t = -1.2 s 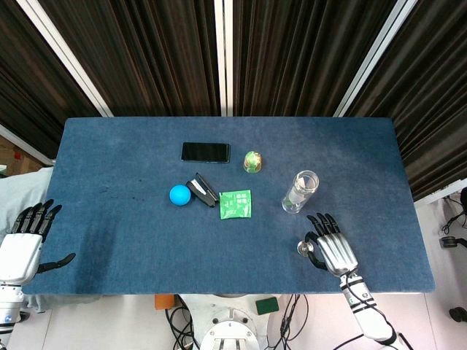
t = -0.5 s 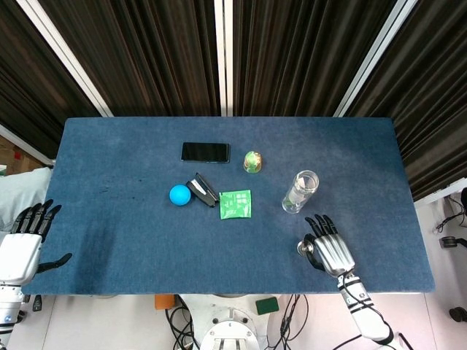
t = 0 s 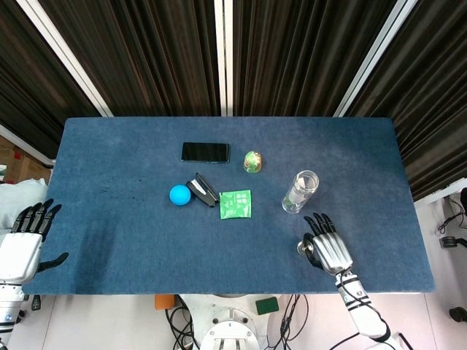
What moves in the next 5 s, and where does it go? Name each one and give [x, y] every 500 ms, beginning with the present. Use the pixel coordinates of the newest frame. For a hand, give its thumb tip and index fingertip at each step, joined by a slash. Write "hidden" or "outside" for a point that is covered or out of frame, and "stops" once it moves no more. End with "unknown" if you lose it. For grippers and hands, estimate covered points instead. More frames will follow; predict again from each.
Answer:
small round metal strainer: [305, 248] [305, 246] [310, 226] [313, 196] [313, 179] [313, 177] [312, 179] [311, 180] stops
right robot hand: [306, 250]/[304, 244] [306, 248]/[305, 242] [312, 229]/[312, 223] [314, 199]/[314, 194] [314, 181]/[314, 176] [313, 178]/[313, 173] [311, 179]/[311, 174] [309, 180]/[310, 176] [309, 181]/[310, 176] [309, 182]/[308, 173] [306, 184]/[301, 156]

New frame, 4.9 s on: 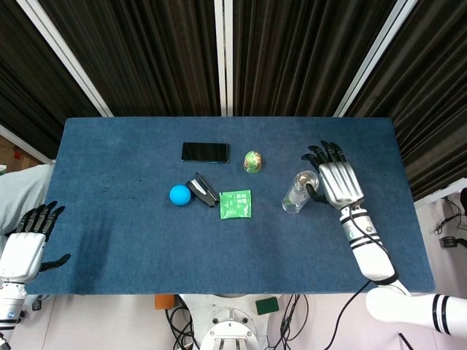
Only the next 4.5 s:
right robot hand: [306, 184]/[301, 158] [311, 195]/[302, 158] [318, 212]/[304, 172] [314, 213]/[302, 180] [312, 214]/[300, 182] [312, 214]/[301, 182] [311, 214]/[301, 183] [312, 214]/[302, 184] [312, 213]/[303, 186] [311, 211]/[301, 181]

